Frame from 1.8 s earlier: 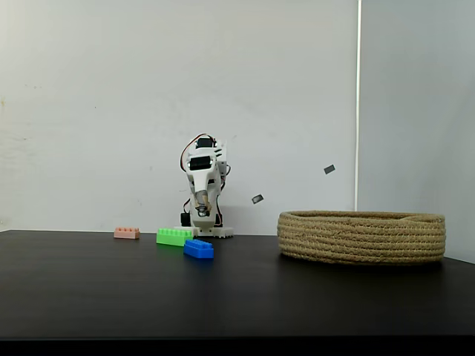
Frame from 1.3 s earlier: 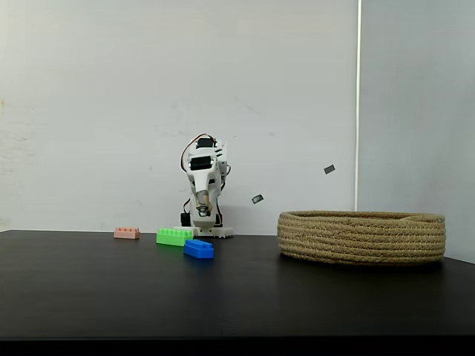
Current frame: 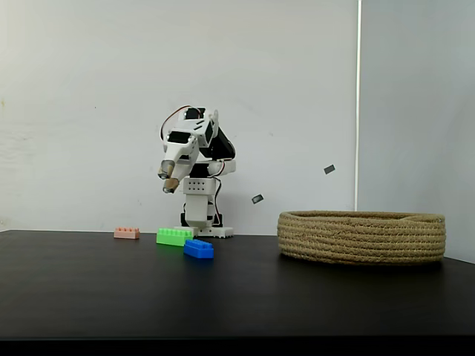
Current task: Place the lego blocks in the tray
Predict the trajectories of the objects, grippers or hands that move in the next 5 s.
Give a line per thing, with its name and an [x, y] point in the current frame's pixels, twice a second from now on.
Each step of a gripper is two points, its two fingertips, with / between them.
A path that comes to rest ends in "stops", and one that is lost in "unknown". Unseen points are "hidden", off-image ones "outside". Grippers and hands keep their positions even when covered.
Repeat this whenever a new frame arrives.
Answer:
pink lego block: [126, 233] [126, 233] [126, 233] [126, 233] [127, 233] [144, 179] [239, 171] [295, 185] hidden hidden hidden
gripper: [166, 190]/[163, 176] [123, 219]/[110, 209] [126, 229]/[107, 220] [128, 237]/[110, 229] [126, 243]/[121, 241] [145, 174]/[142, 166] [261, 162]/[259, 156] [327, 210]/[326, 205] [320, 220]/[315, 211] [212, 178]/[189, 161] [176, 221]/[145, 219]

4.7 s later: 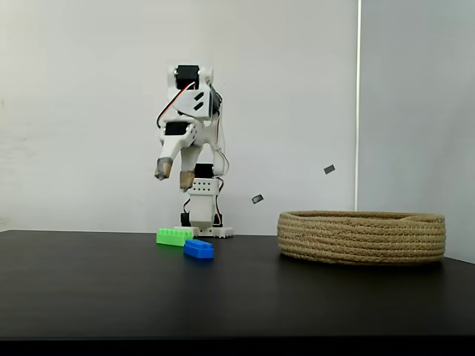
green lego block: [174, 237] [174, 237] [174, 237] [180, 227] [186, 217] [259, 177] [306, 189] hidden hidden hidden hidden
gripper: [187, 198]/[162, 188] [180, 221]/[145, 224] [182, 239]/[144, 242] [183, 250]/[161, 250] [189, 226]/[182, 225] [261, 192]/[257, 189] [304, 204]/[302, 202] [274, 195]/[249, 184] [195, 204]/[138, 191] [208, 227]/[141, 222] [220, 247]/[153, 245]

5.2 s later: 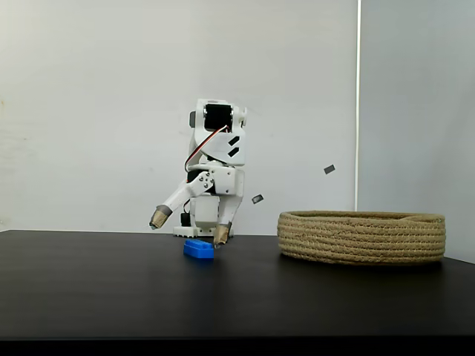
blue lego block: [198, 249] [203, 249] [257, 211] [311, 172] [333, 160] hidden hidden hidden hidden hidden hidden
gripper: [222, 256]/[155, 254] [219, 269]/[208, 269] [232, 202]/[222, 201] [340, 159]/[334, 155] [342, 164]/[331, 150] [305, 195]/[300, 191] [232, 186]/[232, 186] [216, 209]/[216, 209] [213, 222]/[213, 222] stops

